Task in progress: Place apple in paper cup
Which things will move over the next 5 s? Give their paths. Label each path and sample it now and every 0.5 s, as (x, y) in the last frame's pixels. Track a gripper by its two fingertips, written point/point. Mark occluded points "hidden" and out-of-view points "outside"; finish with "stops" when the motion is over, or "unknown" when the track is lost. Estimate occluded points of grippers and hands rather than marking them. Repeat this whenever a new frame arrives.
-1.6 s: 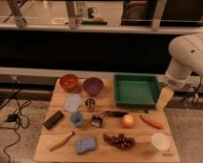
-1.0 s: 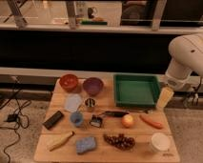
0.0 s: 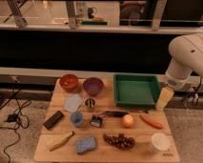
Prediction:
robot's right gripper: (161, 107)/(172, 84) (161, 107)/(172, 84) (161, 107)/(172, 84) (159, 112)/(169, 88) (157, 124)/(160, 96) (149, 136)/(146, 106) (147, 139)/(143, 108) (144, 144)/(137, 113) (128, 151)/(118, 119) (118, 148)/(107, 118) (118, 139)/(108, 112)

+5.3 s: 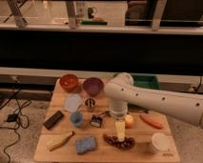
robot's right gripper: (120, 138)/(112, 111) (121, 140)/(113, 114) (122, 140)/(113, 114) (120, 136)/(113, 111) (121, 133)/(116, 109) (128, 133)/(123, 109) (128, 133)/(123, 110) (130, 132)/(127, 110) stops

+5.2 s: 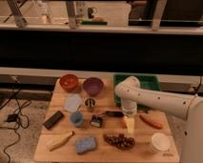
robot's right gripper: (131, 132)/(128, 110) (131, 133)/(128, 110) (131, 132)/(128, 110) (132, 130)/(130, 110) (133, 130)/(131, 111) (133, 131)/(130, 111) (132, 131)/(130, 111) (133, 131)/(131, 111) (132, 128)/(130, 116) stops

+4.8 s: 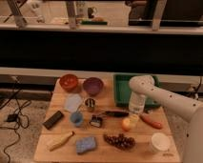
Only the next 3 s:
red-yellow apple: (127, 124) (127, 124) (127, 125) (126, 124) (127, 119) (129, 116) (132, 114)
robot's right gripper: (132, 128)/(130, 116) (131, 124)/(131, 120) (131, 122)/(131, 121) (130, 121)/(130, 120) (132, 116)/(132, 115) (137, 113)/(137, 112) (138, 112)/(138, 111)

